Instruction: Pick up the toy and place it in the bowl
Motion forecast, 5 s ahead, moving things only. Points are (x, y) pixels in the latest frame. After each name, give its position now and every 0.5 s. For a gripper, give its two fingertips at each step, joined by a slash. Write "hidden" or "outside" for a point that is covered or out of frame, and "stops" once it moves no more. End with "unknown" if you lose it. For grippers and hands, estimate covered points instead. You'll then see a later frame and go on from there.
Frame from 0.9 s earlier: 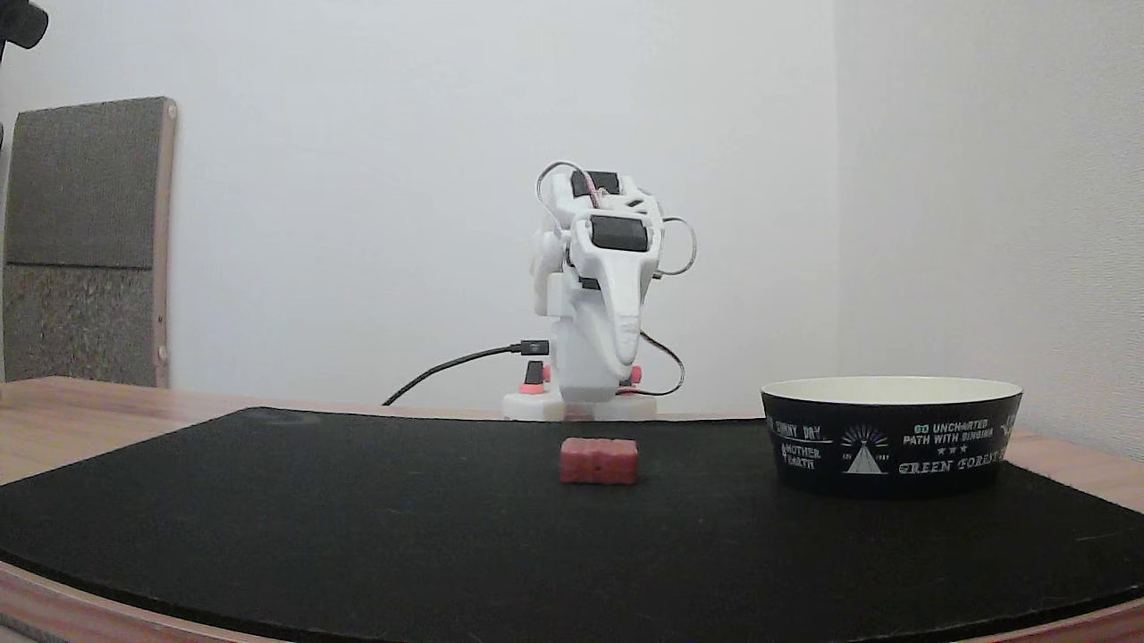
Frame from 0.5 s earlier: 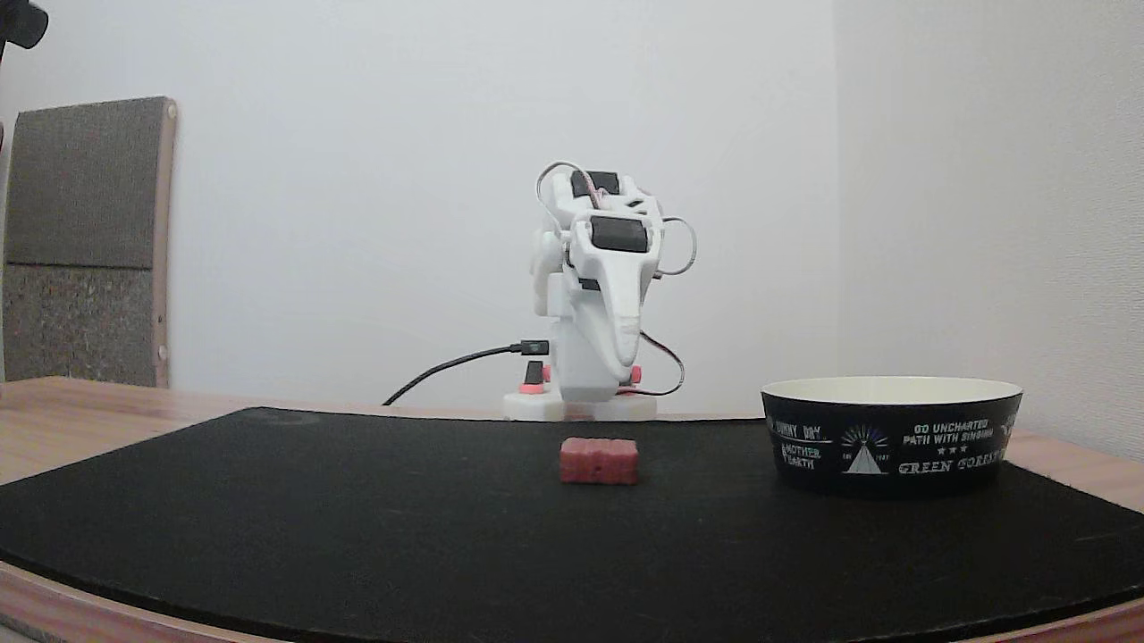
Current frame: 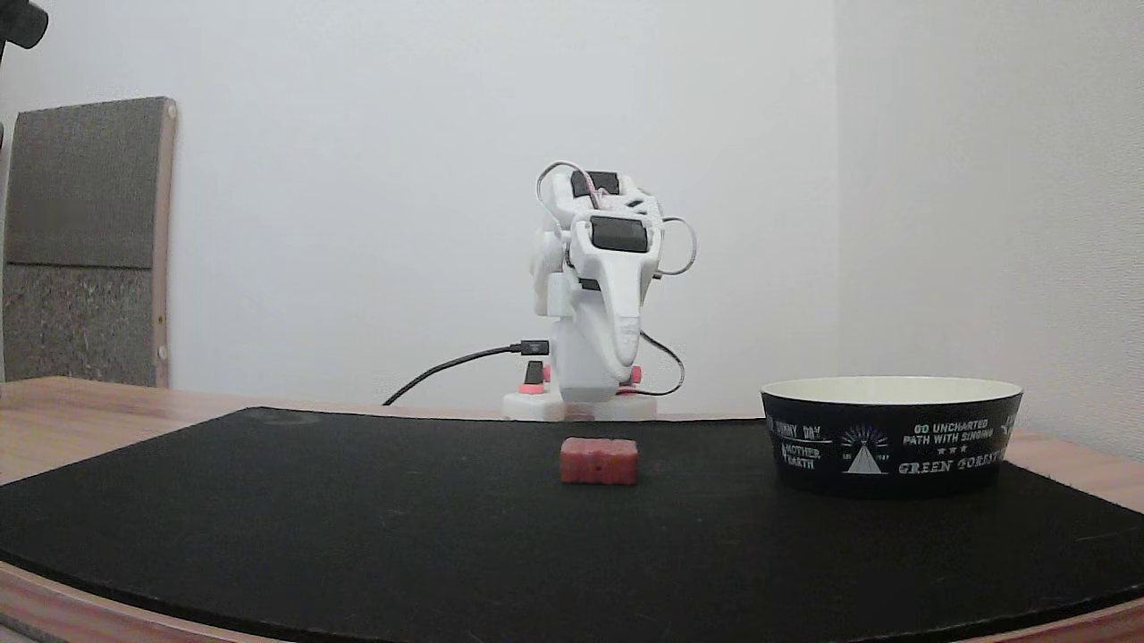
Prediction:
red toy block: (599, 461) (599, 461) (599, 461) (599, 461) (599, 461) (599, 461) (599, 461) (600, 459) (756, 356) (860, 383) hidden
white robot gripper: (627, 361)/(624, 372) (627, 361)/(624, 372) (639, 321)/(621, 376) (651, 282)/(618, 380) (614, 380)/(599, 419) (577, 479)/(579, 458) (599, 498)/(597, 466) (610, 487)/(607, 468) (790, 367)/(758, 364) (901, 386)/(844, 389) (907, 211)/(846, 296)

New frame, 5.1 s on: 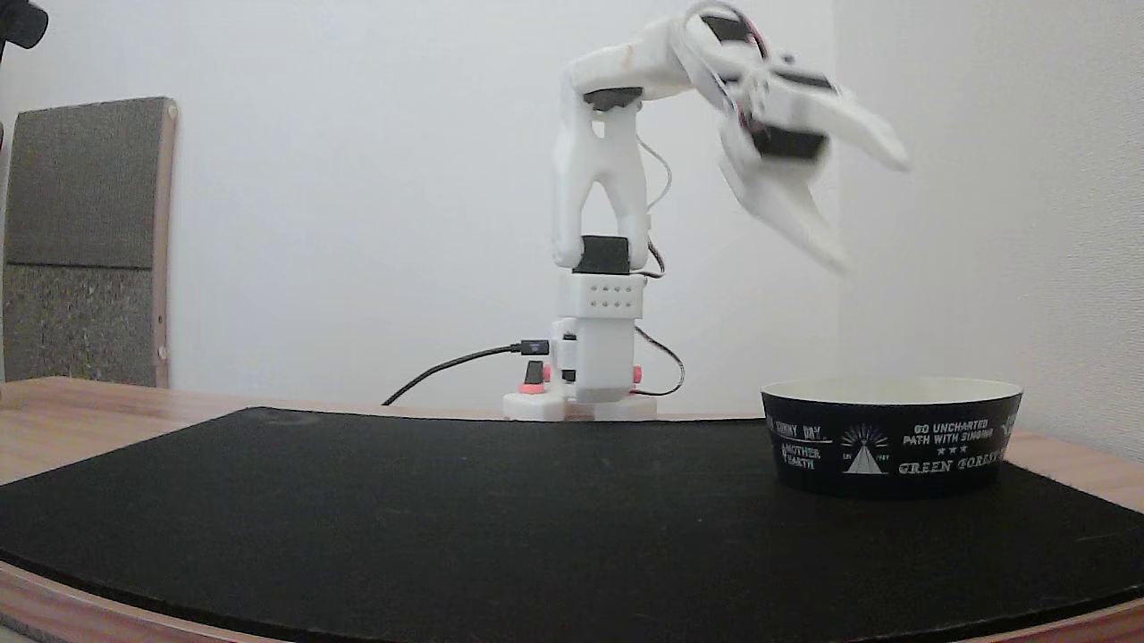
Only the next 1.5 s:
white robot gripper: (904, 164)/(844, 270) (640, 357)/(635, 373) (622, 347)/(618, 372) (604, 354)/(604, 373)

